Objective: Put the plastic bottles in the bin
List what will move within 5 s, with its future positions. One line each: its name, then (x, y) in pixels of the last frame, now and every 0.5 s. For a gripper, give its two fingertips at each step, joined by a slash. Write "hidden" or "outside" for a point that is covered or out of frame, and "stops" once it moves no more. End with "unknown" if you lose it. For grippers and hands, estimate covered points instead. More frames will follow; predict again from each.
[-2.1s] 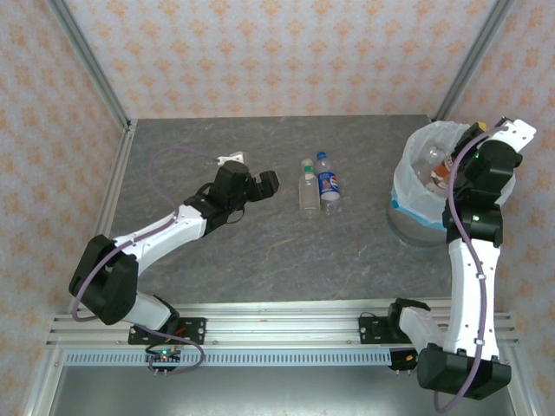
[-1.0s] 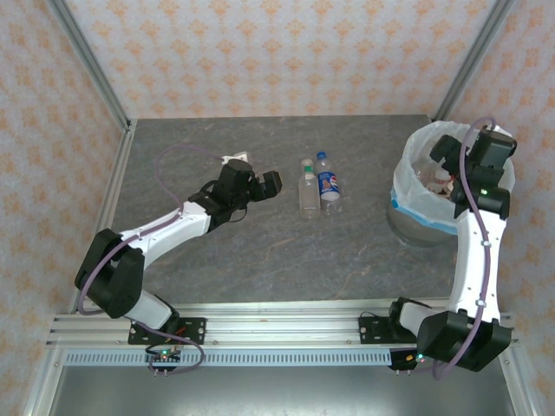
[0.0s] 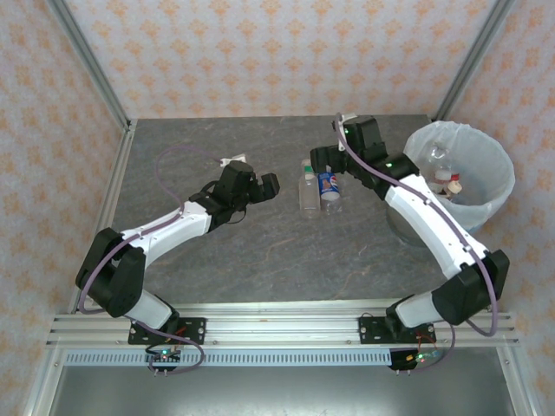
blue-capped Pepsi bottle: (328, 184) (328, 184) (328, 184) (330, 183) (331, 182) (331, 181) (332, 181) (337, 185) (342, 188) (346, 181) (346, 168)
clear bottle with green neck band: (309, 190) (309, 190) (309, 190) (305, 189) (303, 188) (301, 187) (300, 185) stops
robot's left gripper: (245, 189)/(273, 181) (246, 189)/(274, 182) (247, 190)/(274, 183) (247, 191)/(275, 183) (248, 193)/(275, 186) (248, 193)/(275, 186) (247, 194)/(275, 187) (248, 195)/(275, 188) (253, 195)/(279, 187) (256, 194)/(282, 187) (258, 193)/(284, 186)
robot's right gripper: (318, 155)/(352, 149) (326, 171)/(351, 170) (327, 184)/(348, 183) (324, 194)/(344, 193) (323, 188)/(343, 188) (321, 184)/(342, 182) (321, 185)/(338, 184) (330, 193)/(344, 191) (334, 190)/(347, 189) (339, 182)/(351, 182) (337, 168)/(348, 168)

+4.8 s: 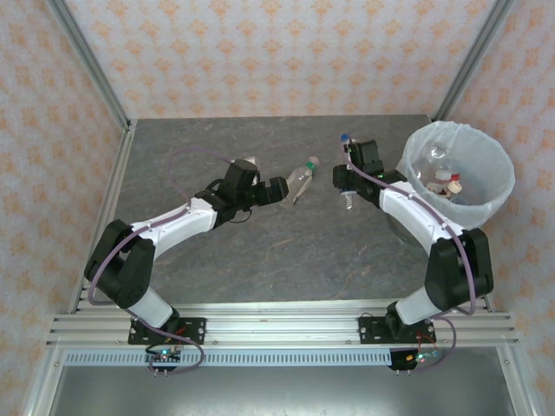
blue-capped Pepsi bottle: (347, 173) (344, 159) (355, 148) (392, 141) (425, 139) (455, 146) (485, 152) (474, 158) (465, 164) stops
robot's left gripper: (257, 194)/(283, 187) (258, 193)/(284, 186) (258, 193)/(284, 186) (258, 193)/(284, 186) (266, 187)/(290, 181) (267, 187)/(291, 181) (260, 185)/(284, 179) (257, 186)/(281, 179) (240, 192)/(266, 181) (232, 195)/(258, 183) (232, 196)/(258, 183)
robot's right gripper: (339, 175)/(350, 174) (336, 161)/(347, 160) (344, 147)/(356, 146) (380, 129)/(394, 130) (430, 131)/(446, 134) (472, 145)/(487, 151) (474, 147)/(497, 154) (417, 131)/(451, 133) (313, 157)/(346, 159) (300, 174)/(328, 183) (290, 177)/(317, 186)

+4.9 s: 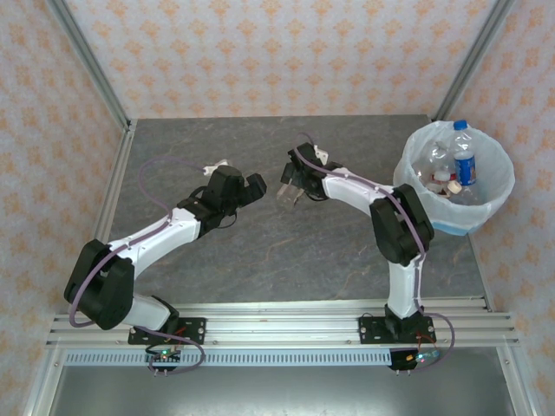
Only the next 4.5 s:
clear bottle with green neck band: (297, 183) (305, 181) (313, 174) (321, 159) (334, 140) (408, 120) (420, 147) (427, 163) (419, 167) (419, 167)
robot's left gripper: (232, 195)/(258, 183) (232, 197)/(258, 184) (233, 199)/(259, 186) (233, 200)/(259, 187) (233, 200)/(259, 187) (234, 199)/(259, 186) (226, 198)/(252, 185) (183, 187)/(210, 170) (140, 194)/(170, 176) (152, 194)/(183, 185)
robot's right gripper: (291, 176)/(317, 185) (291, 183)/(311, 189) (303, 184)/(319, 187) (312, 167)/(328, 168) (324, 151)/(341, 150) (394, 128)/(412, 131) (432, 138)/(458, 145) (424, 140)/(463, 151) (335, 165)/(366, 155) (350, 194)/(379, 192)

